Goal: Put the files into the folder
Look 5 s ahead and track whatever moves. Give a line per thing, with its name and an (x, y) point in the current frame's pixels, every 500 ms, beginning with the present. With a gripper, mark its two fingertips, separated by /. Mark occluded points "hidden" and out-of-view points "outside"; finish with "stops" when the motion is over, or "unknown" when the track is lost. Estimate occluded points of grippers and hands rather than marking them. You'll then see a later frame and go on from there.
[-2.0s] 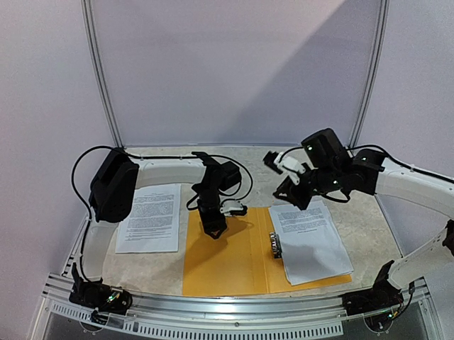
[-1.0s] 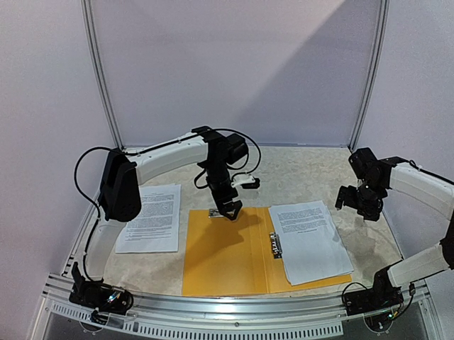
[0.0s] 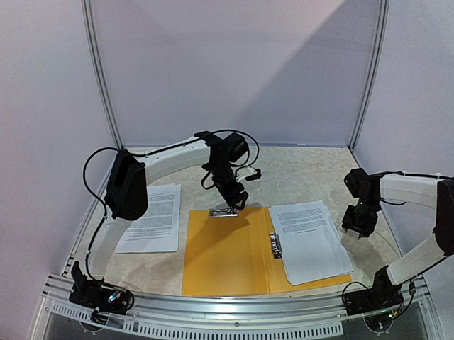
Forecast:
paper stack with short text: (310, 242) (309, 242) (307, 245) (306, 245) (305, 245) (304, 245) stops
robot's left gripper: (232, 195)/(242, 209) (232, 205)/(243, 218) (230, 208)/(241, 221) (228, 207)/(238, 222) (228, 207)/(238, 222) (227, 207)/(237, 222) (217, 204)/(227, 220) (219, 195)/(229, 211) (225, 204)/(235, 220) (225, 216)/(235, 231) (225, 215)/(235, 231)
robot's right gripper: (348, 231)/(360, 236) (341, 244)/(350, 248) (338, 252)/(349, 256) (344, 225)/(356, 226) (330, 217)/(338, 218) (324, 214)/(333, 214) (317, 212)/(325, 213) (319, 197)/(332, 198) (333, 227)/(344, 228) (332, 242)/(342, 242) (336, 238)/(346, 239)

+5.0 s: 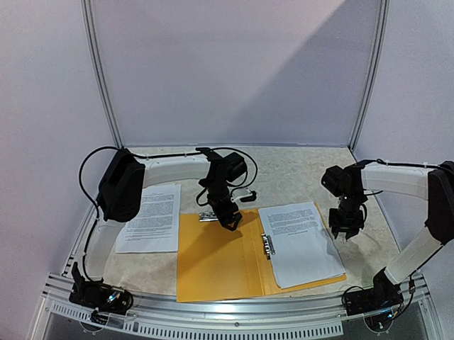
orange folder with metal clips: (254, 253) (255, 252) (255, 252) (255, 252) (255, 252) (255, 253) (256, 256) (258, 260) (258, 260) stops
paper stack with short text: (301, 244) (301, 245) (302, 245) (302, 245) (302, 245) (302, 246) (304, 251) (306, 254) stops
robot's left gripper: (225, 215)/(235, 230) (235, 202)/(245, 218) (234, 216)/(244, 230) (235, 218)/(246, 232) (248, 221)/(258, 237) (259, 219)/(266, 238) (262, 226)/(268, 247) (265, 227)/(269, 250) (276, 220)/(279, 245) (271, 230)/(276, 254) (269, 215)/(273, 240)
robot's right gripper: (336, 236)/(346, 237) (283, 199)/(290, 196) (266, 213)/(269, 212) (270, 232)/(273, 234) (283, 236)/(286, 238) (295, 237)/(297, 239) (292, 237)/(295, 239) (292, 243)/(294, 245) (293, 245)/(296, 246) (295, 246)/(297, 248) (288, 235)/(296, 237)

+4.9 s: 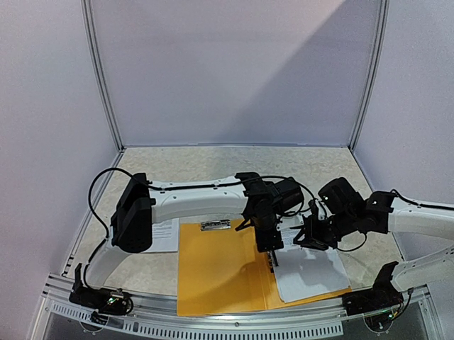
orange folder with metal clips: (256, 263) (256, 263) (256, 263) (254, 262) (243, 251) (239, 247) stops
paper stack with short text: (305, 257) (305, 257) (305, 257) (304, 256) (289, 247) (284, 243) stops
robot's left gripper: (270, 224)/(274, 249) (239, 201)/(244, 225) (222, 210)/(225, 233) (213, 217)/(215, 230) (202, 206)/(205, 216) (199, 200)/(201, 211) stops
robot's right gripper: (293, 243)/(299, 245) (281, 239)/(289, 238) (291, 261)/(300, 262) (289, 261)/(298, 262) (275, 240)/(284, 237) (247, 240)/(250, 231) (243, 242)/(244, 231) (243, 238)/(243, 233) (242, 236)/(242, 234) (241, 231)/(242, 226) (243, 234)/(243, 230)

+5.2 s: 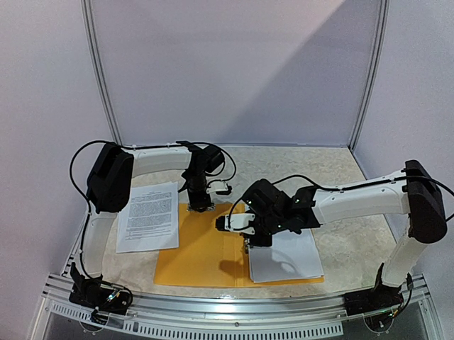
orange folder with metal clips: (237, 246) (237, 246) (237, 246) (236, 246) (234, 248) (232, 250) (229, 253) (226, 256) stops
paper stack with short text: (282, 242) (282, 242) (282, 242) (282, 243) (279, 245) (277, 248) (274, 252) (270, 258) (269, 261) stops
robot's right gripper: (242, 234)/(243, 231) (245, 238)/(245, 236) (245, 241)/(245, 238) (242, 238)/(242, 234) (242, 237)/(242, 237) (239, 242)/(239, 242) (235, 250)/(235, 250) (230, 257)/(230, 257) (236, 276)/(236, 276) (233, 269)/(233, 269) (228, 241)/(230, 236)

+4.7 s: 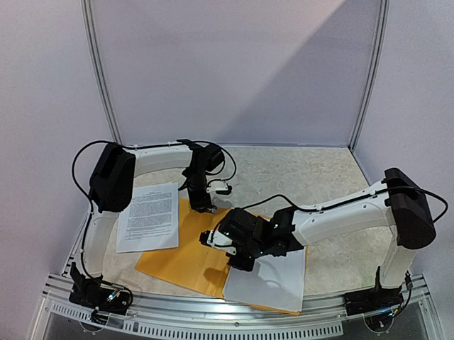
robot's right gripper: (229, 254)/(229, 254) (229, 238)/(234, 229) (226, 237)/(230, 232) (224, 244)/(228, 238) (228, 250)/(230, 245) (226, 247)/(227, 244) (223, 249)/(224, 247) (224, 248)/(225, 245) (226, 244)/(226, 244) (226, 249)/(226, 249) (226, 251)/(226, 251)

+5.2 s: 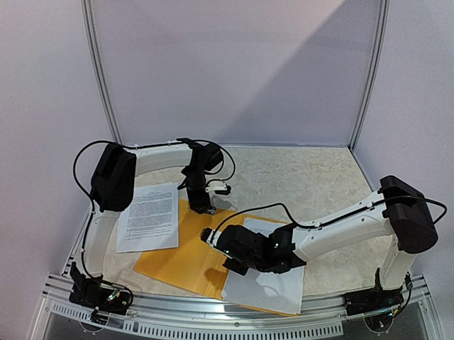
orange folder with metal clips: (223, 259) (222, 262) (220, 265) (217, 268) stops
robot's left gripper: (197, 199)/(200, 214) (196, 200)/(200, 214) (202, 203)/(207, 216) (219, 229)/(222, 235) (214, 245)/(217, 251) stops
robot's right gripper: (226, 253)/(226, 253) (226, 256)/(226, 256) (223, 261)/(223, 261) (222, 264)/(222, 264) (222, 264)/(222, 264) (224, 269)/(224, 269) (225, 269)/(225, 269) (224, 270)/(224, 269) (215, 269)/(219, 261) (231, 244)/(241, 235) (251, 257)/(260, 261)

